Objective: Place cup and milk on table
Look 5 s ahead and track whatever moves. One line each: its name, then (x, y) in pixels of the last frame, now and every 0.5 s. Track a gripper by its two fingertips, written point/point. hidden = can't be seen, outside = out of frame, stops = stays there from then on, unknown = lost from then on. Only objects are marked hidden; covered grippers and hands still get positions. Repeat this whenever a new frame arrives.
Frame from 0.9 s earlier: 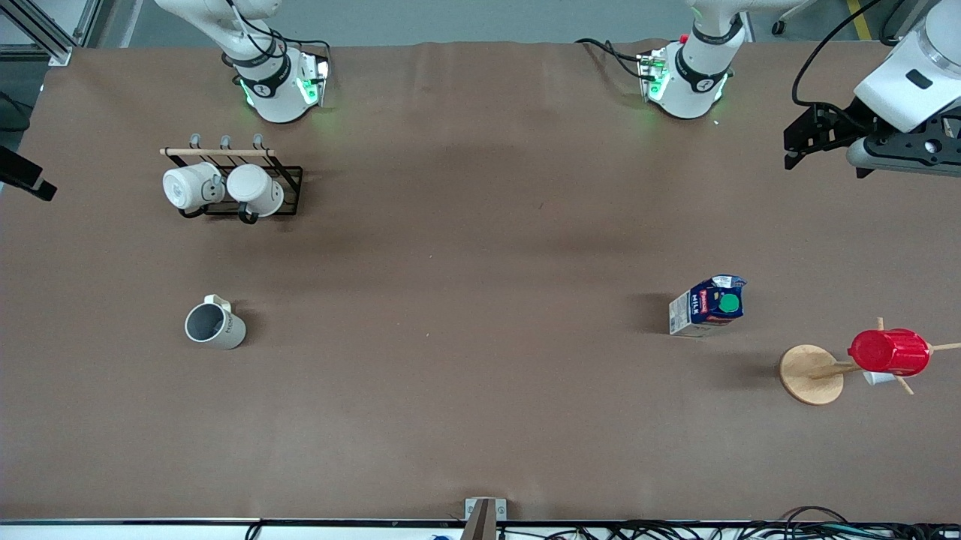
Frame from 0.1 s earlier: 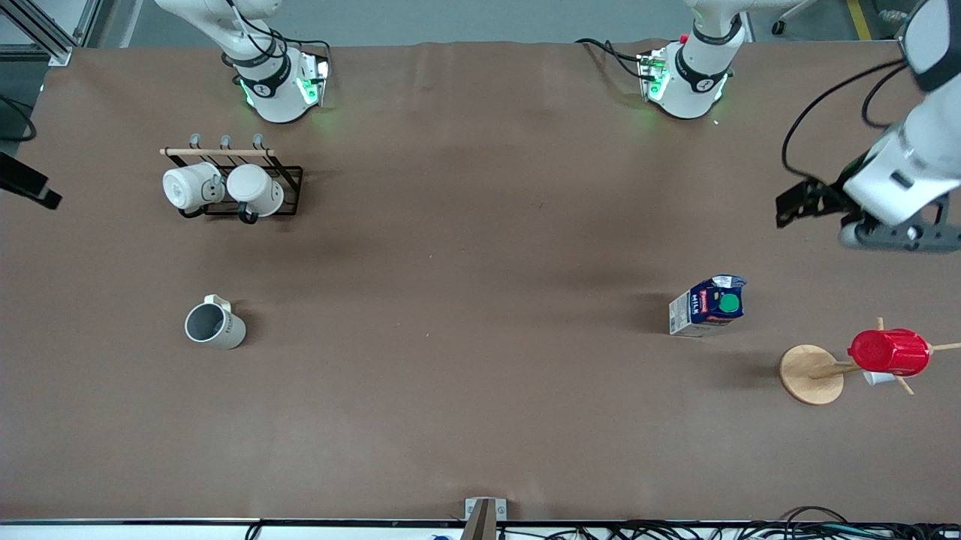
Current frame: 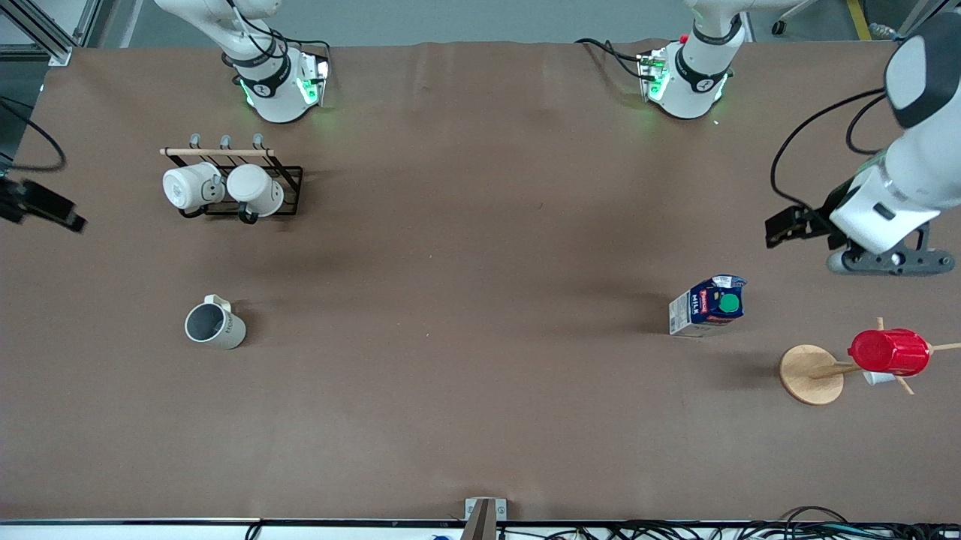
grey mug: (215, 322) (215, 322) (215, 322) (215, 322) (216, 323) (252, 325) (362, 324) (454, 317) (487, 304) stops
blue milk carton: (706, 306) (706, 306) (706, 306) (706, 306) (710, 308) (709, 309) (709, 303) (699, 299) (683, 295) (665, 295) (634, 297)
robot's left gripper: (770, 244)/(827, 245) (740, 280)/(791, 281) (715, 297)/(762, 298) (711, 300)/(747, 301) (718, 301)/(735, 302) (717, 298)/(735, 299) (717, 291)/(736, 293) (708, 291)/(727, 291) (689, 287)/(708, 287) (666, 287)/(685, 286) (639, 290)/(657, 289)
robot's right gripper: (26, 218)/(81, 226) (137, 294)/(183, 294) (148, 320)/(191, 316) (173, 330)/(211, 324) (195, 330)/(202, 329) (214, 336)/(216, 336) (330, 330)/(332, 330) (440, 319)/(442, 320) (475, 299)/(477, 300) (466, 302)/(482, 303) (398, 303)/(443, 316)

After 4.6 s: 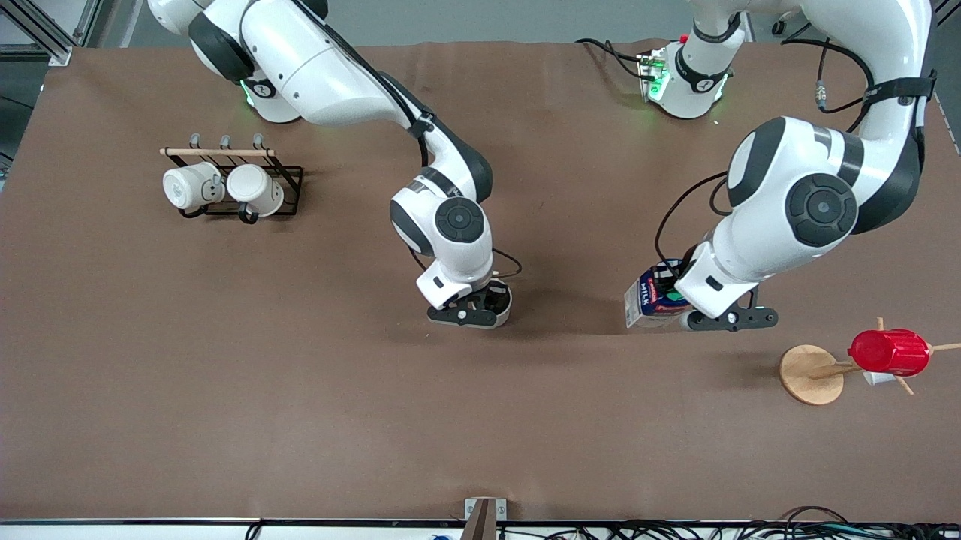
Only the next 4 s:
blue milk carton: (661, 295) (625, 298) (589, 300) (553, 301) (540, 301) stops
robot's left gripper: (661, 288)/(680, 287) (628, 291)/(646, 289) (587, 293)/(604, 291) (552, 292)/(569, 292) (536, 293)/(552, 292) (520, 293)/(556, 291) (575, 308)/(625, 301) (712, 295)/(771, 289) (793, 242)/(859, 237)
robot's right gripper: (461, 304)/(485, 306) (354, 299)/(400, 319) (133, 275)/(187, 300) outside/(58, 246) outside/(45, 216) outside/(54, 222) outside/(60, 221) stops

